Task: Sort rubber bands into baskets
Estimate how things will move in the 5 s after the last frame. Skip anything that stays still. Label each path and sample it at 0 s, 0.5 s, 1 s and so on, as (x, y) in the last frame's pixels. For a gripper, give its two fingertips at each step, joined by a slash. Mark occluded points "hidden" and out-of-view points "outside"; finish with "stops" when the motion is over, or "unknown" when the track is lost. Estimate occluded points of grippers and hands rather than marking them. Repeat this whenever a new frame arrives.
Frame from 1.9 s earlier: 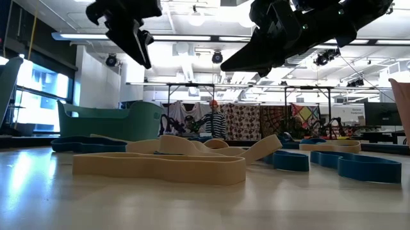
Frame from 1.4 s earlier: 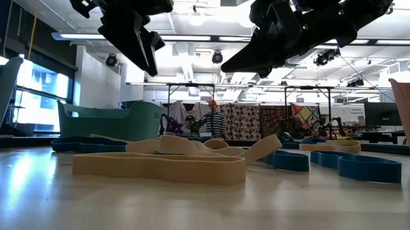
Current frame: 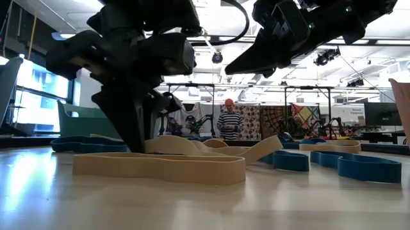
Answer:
tan rubber band: (179, 148) (167, 113) (145, 89) (121, 90) (107, 99) (104, 114) (103, 121) hidden hidden hidden hidden
robot's left gripper: (146, 154)/(142, 153) (164, 85)/(164, 85) (146, 62)/(146, 62) (118, 69)/(118, 69) (105, 78)/(105, 78) (100, 101)/(100, 101) (99, 105)/(99, 106) (115, 87)/(118, 88) (138, 46)/(140, 43) (149, 28)/(149, 24) (159, 17)/(157, 11)
robot's right gripper: (225, 72)/(225, 72) (226, 73)/(226, 73) (226, 73)/(226, 73) (226, 73)/(226, 73) (226, 74)/(226, 74) (226, 74)/(226, 74) (226, 74)/(226, 74) (229, 78)/(229, 78) (263, 96)/(263, 96) (295, 122)/(300, 121) (306, 136)/(313, 134)

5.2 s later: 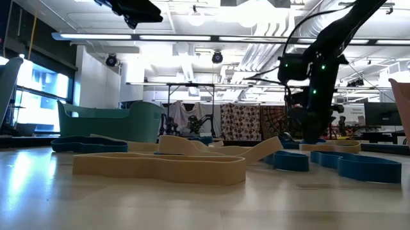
tan rubber band: (330, 146) (329, 147) (329, 147) (329, 147) (329, 147) (326, 147) (299, 138) (240, 110) (225, 74) (230, 48) (235, 32)
robot's left gripper: (161, 19)/(159, 14) (164, 22)/(161, 17) (165, 31)/(163, 26) (168, 44)/(166, 40) (167, 39)/(164, 35) (167, 37)/(162, 32) (166, 38)/(162, 33) (169, 52)/(165, 49) (196, 49)/(194, 48) (210, 33)/(208, 30) (216, 9)/(215, 4)
robot's right gripper: (307, 143)/(314, 141) (304, 151)/(309, 151) (275, 119)/(275, 120) (297, 124)/(301, 123) (304, 138)/(310, 137) (302, 152)/(305, 152) (279, 132)/(279, 132) (230, 79)/(230, 79) (218, 29)/(218, 29) (220, 3)/(220, 3) outside

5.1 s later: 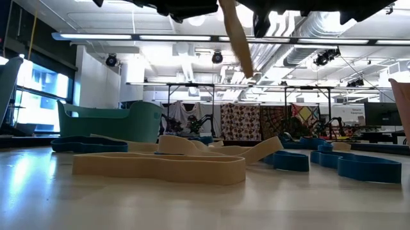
tan rubber band: (236, 29) (236, 27) (236, 24) (232, 23) (231, 22) (202, 27) (176, 40) (141, 62) (132, 83) (123, 103) hidden
robot's left gripper: (216, 8)/(215, 4) outside outside outside outside outside (181, 13)/(181, 13) (138, 39)/(138, 39) (116, 74)/(116, 74) (112, 100)/(112, 100) (115, 100)/(115, 101)
robot's right gripper: outside outside outside outside outside outside (222, 17)/(222, 24) (223, 23)/(223, 24) (223, 26)/(223, 26) (224, 30)/(224, 30) (226, 39)/(226, 39)

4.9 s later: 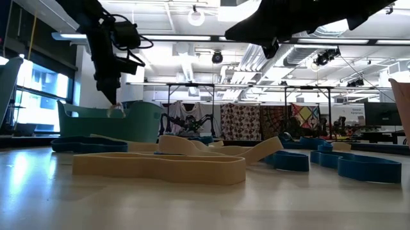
tan rubber band: (220, 149) (220, 149) (220, 149) (220, 149) (220, 150) (219, 150) (215, 145) (202, 124) (184, 109) (170, 103) (164, 95)
robot's left gripper: (114, 101)/(114, 101) (121, 95)/(121, 98) (142, 65)/(142, 65) (149, 57)/(148, 57) (148, 65)/(147, 65) (148, 63)/(148, 62) (147, 60)/(146, 59) (142, 44)/(140, 42) (153, 50)/(145, 44) (162, 68)/(155, 60) (156, 72)/(151, 69)
robot's right gripper: (225, 36)/(225, 36) (227, 45)/(227, 45) (230, 57)/(230, 58) (248, 66)/(244, 74) (270, 93)/(266, 102) (265, 160)/(260, 154) (249, 147)/(249, 147) (200, 95)/(200, 95) (178, 84)/(178, 84) (164, 72)/(164, 72) (161, 69)/(161, 69)

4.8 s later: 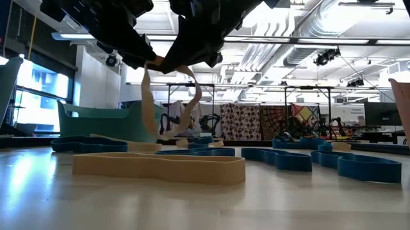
tan rubber band: (170, 99) (156, 95) (144, 98) (129, 95) (109, 84) (97, 91) (106, 110) (117, 118) hidden hidden hidden
robot's left gripper: (162, 69)/(155, 61) (154, 71)/(154, 71) (154, 77)/(154, 77) (137, 77)/(137, 77) (109, 69)/(109, 69) (98, 80)/(98, 80) (107, 99)/(107, 99) (121, 107)/(122, 107) (130, 109)/(131, 110) (147, 83)/(149, 83) (146, 51)/(146, 48)
robot's right gripper: (162, 70)/(162, 70) (159, 65)/(159, 66) (161, 61)/(169, 64) (173, 69)/(173, 69) (175, 71)/(175, 71) (175, 71)/(175, 71) (176, 72)/(176, 72) (177, 74)/(177, 74) (177, 74)/(177, 74) (162, 87)/(162, 87) (181, 80)/(181, 80)

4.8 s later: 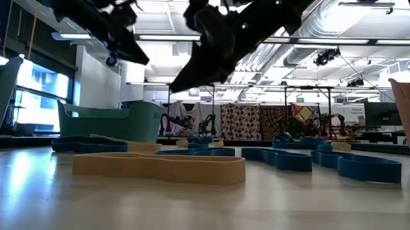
tan rubber band: (127, 144) (127, 144) (127, 144) (127, 144) (127, 144) (127, 144) (139, 126) (124, 95) (116, 100) (111, 116) hidden
robot's left gripper: (147, 62)/(148, 60) (145, 43)/(144, 39) (140, 63)/(134, 60) (141, 113)/(137, 114) (139, 133)/(134, 136) (130, 150)/(127, 151) (144, 115)/(144, 115) (136, 76)/(136, 76) (123, 82)/(123, 82) (114, 105)/(114, 105) (112, 104)/(114, 106)
robot's right gripper: (171, 90)/(171, 90) (203, 81)/(203, 81) (239, 58)/(239, 58) (241, 60)/(241, 60) (241, 60)/(241, 60) (241, 61)/(241, 61) (242, 62)/(242, 62) stops

